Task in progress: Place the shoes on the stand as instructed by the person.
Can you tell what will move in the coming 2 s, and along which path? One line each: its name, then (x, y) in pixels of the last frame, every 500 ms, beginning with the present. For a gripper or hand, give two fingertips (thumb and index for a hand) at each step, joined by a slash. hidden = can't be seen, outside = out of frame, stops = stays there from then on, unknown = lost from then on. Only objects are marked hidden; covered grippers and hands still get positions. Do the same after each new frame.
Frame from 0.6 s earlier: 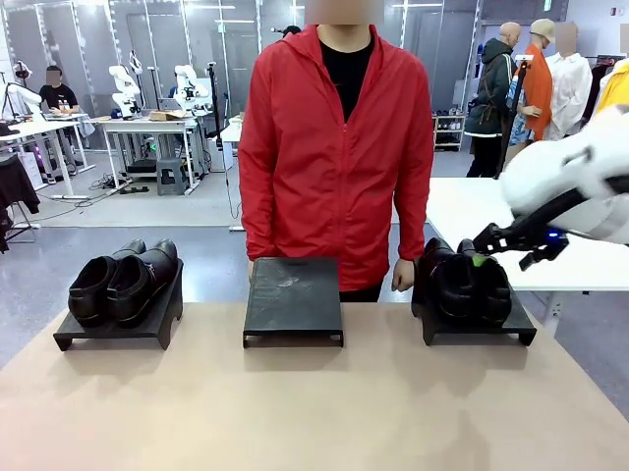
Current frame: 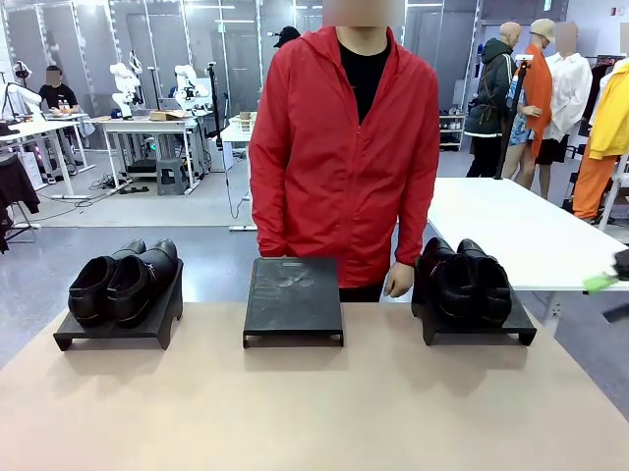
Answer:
hand on the left: outside outside (254, 286)/(247, 290) (231, 285)/(224, 289) (231, 286)/(224, 291)
hand on the right: (386, 291)/(392, 295) (391, 282)/(397, 284) (353, 284)/(360, 287) (339, 287)/(344, 288) (337, 289)/(342, 292)
robot's right gripper: (602, 316)/(581, 286) outside outside stops

